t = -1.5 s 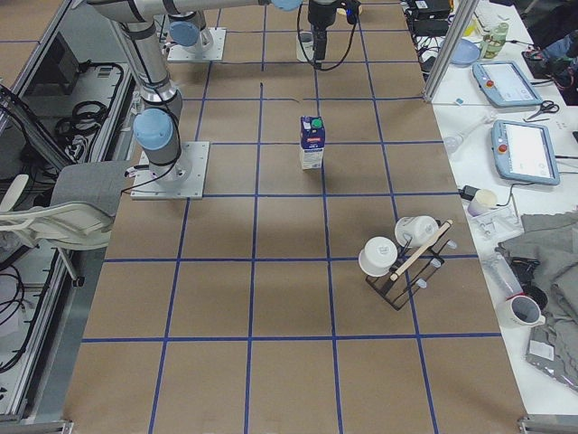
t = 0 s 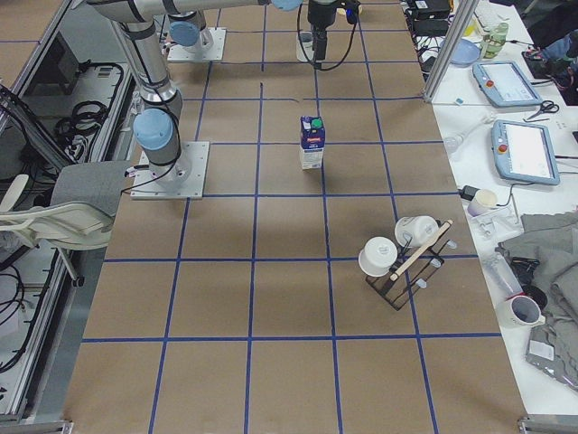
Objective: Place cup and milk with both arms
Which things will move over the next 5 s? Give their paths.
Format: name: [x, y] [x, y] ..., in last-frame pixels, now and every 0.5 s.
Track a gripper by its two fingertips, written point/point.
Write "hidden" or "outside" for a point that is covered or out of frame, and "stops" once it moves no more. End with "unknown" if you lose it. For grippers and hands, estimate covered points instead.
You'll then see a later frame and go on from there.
white cup: [306, 48] [306, 48] [306, 48] [306, 48] [306, 48] [306, 48] [306, 48] [313, 52] [322, 57] [321, 76] [320, 86]
left gripper: outside outside outside outside [304, 28]/[309, 26] [304, 34]/[308, 32] [304, 40]/[307, 38] [312, 44]/[314, 42] [320, 48]/[323, 47] [318, 66]/[322, 64] [317, 68]/[322, 66]

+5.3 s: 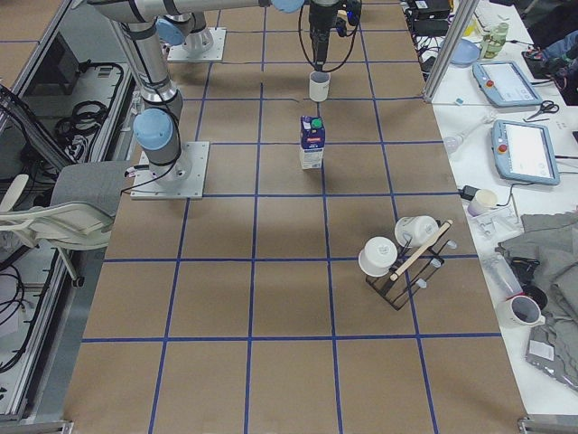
blue and white milk carton: [312, 143] [312, 143] [312, 143] [316, 138] [320, 134] [322, 126] [322, 106] [321, 92] stops
right gripper: [319, 70]/[319, 60] [321, 102]/[321, 92] [323, 134]/[322, 122] [324, 128]/[323, 117] [325, 122]/[324, 113] [326, 112]/[325, 104] [324, 93]/[324, 85] [323, 76]/[323, 69] [323, 69]/[323, 61] [323, 61]/[323, 52] [325, 63]/[325, 53]

